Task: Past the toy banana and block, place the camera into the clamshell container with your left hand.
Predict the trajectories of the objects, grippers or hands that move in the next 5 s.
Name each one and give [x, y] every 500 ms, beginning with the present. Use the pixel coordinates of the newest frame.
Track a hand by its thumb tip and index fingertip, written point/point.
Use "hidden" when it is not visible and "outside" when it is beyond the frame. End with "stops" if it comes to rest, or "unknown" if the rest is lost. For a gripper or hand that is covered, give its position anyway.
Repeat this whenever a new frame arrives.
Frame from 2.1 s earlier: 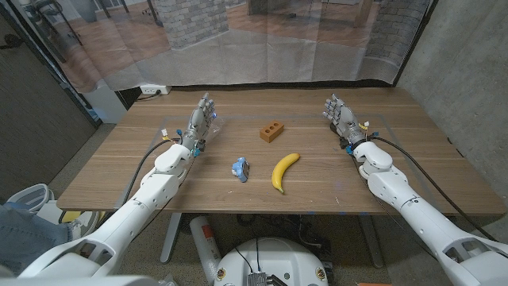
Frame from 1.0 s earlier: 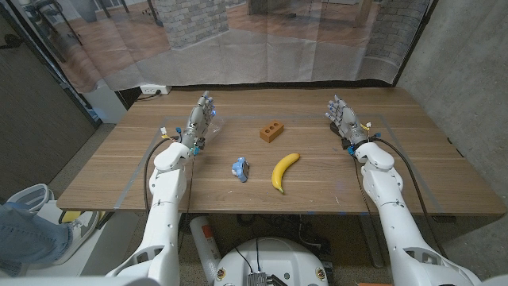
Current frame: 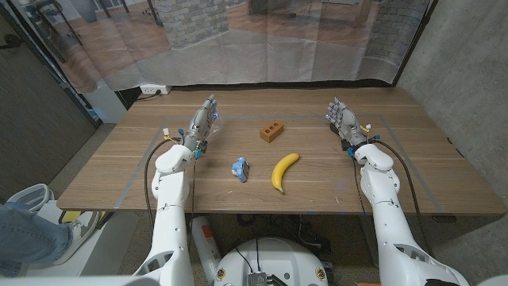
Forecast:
left robot hand: [214, 102]/[212, 95] [215, 104]/[214, 97] [216, 106]/[215, 100] [216, 107]/[216, 102] [217, 109]/[218, 104] [218, 112]/[219, 106] [219, 113]/[220, 108] [220, 116]/[221, 111] [221, 119]/[223, 114] [223, 120]/[224, 116] [227, 122]/[225, 118]

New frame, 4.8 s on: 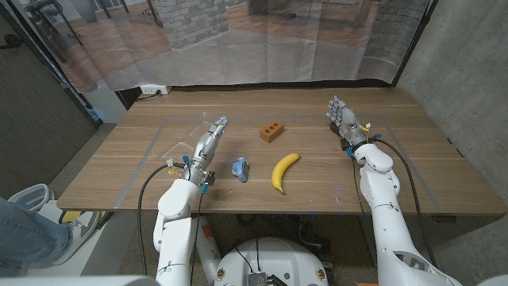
left robot hand: [225, 122]/[225, 117] [229, 124]/[226, 120] [237, 128]/[230, 124] [241, 133]/[231, 128] [245, 137]/[232, 130] [248, 139]/[233, 132] [249, 145]/[233, 134] [250, 151]/[233, 137] [251, 156]/[234, 140] [252, 162]/[236, 142] [252, 166]/[237, 143]

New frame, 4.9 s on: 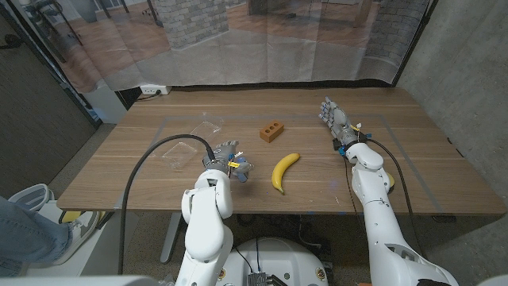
left robot hand: [253, 166]/[237, 143] [249, 167]/[235, 141] [245, 168]/[233, 139] [245, 169]/[239, 141] [244, 170]/[242, 144] [244, 171]/[245, 147] [244, 172]/[246, 149] [244, 172]/[247, 152] [245, 173]/[249, 155] stops

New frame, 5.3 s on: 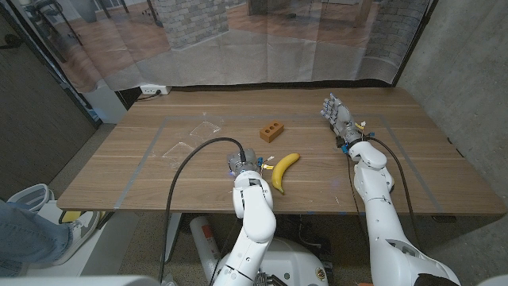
left robot hand: [245, 174]/[248, 157] [245, 172]/[249, 155] [246, 171]/[250, 153] [245, 168]/[250, 151] [240, 164]/[245, 146] [235, 160]/[240, 143] [228, 156]/[233, 139] [222, 154]/[227, 137] [214, 152]/[219, 134] [206, 150]/[210, 133] [198, 149]/[202, 131]

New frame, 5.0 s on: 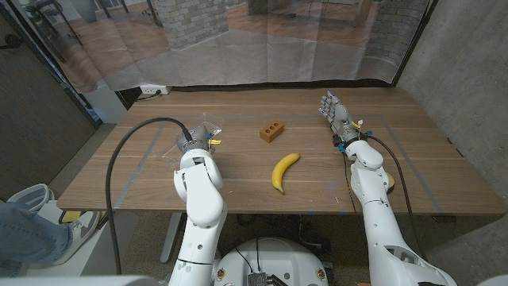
left robot hand: [198, 149]/[202, 131] [187, 146]/[190, 128] [179, 143]/[182, 125] [174, 141]/[176, 124] [170, 140]/[172, 122] [167, 138]/[169, 120] [164, 136]/[167, 118] [167, 134]/[170, 117] [170, 137]/[173, 119] [172, 141]/[175, 124] [173, 145]/[176, 128]

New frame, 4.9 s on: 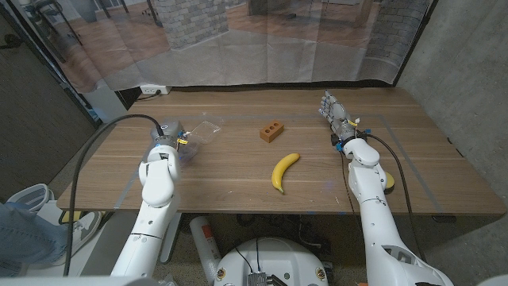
left robot hand: [173, 145]/[176, 128] [173, 147]/[176, 130] [174, 147]/[176, 130] [174, 148]/[177, 131] [175, 149]/[178, 132] [175, 149]/[178, 133] [177, 147]/[177, 129] [181, 140]/[178, 122] [186, 131]/[181, 115] [192, 121]/[187, 109] [195, 115]/[189, 105]

